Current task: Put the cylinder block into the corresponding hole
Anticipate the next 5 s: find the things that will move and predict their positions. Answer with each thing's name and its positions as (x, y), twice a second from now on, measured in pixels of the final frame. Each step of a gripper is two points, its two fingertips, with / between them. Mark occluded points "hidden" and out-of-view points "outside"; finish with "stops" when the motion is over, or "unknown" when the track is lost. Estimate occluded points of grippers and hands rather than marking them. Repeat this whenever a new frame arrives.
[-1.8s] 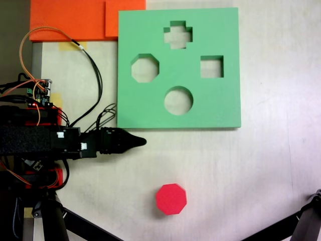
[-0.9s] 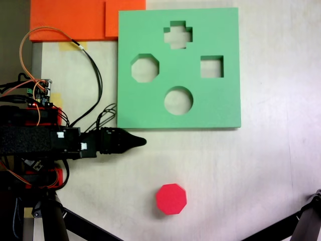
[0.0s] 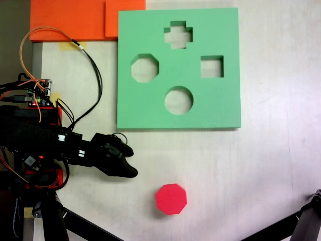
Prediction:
red octagonal block: (171, 199) (171, 199) (171, 199) (171, 199) (171, 199) (174, 196) (165, 169) (155, 131) (143, 80) (142, 65) (141, 62)
gripper: (138, 164)/(121, 154) (133, 175)/(119, 159) (178, 207)/(137, 164) (187, 209)/(148, 169) (187, 209)/(150, 170) (177, 200)/(151, 173) (167, 189)/(143, 163) (163, 135)/(128, 119) (154, 86)/(117, 84) (156, 67)/(121, 69) (155, 67)/(120, 68)

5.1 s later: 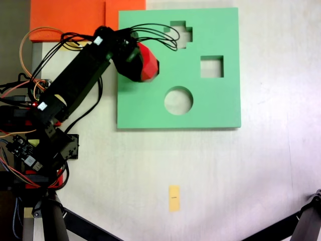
gripper: (155, 67)/(120, 68) (154, 69)/(122, 69) (161, 73)/(126, 71) (180, 66)/(124, 66) (189, 131)/(153, 122) (166, 141)/(153, 141) (142, 143)/(121, 144) stops

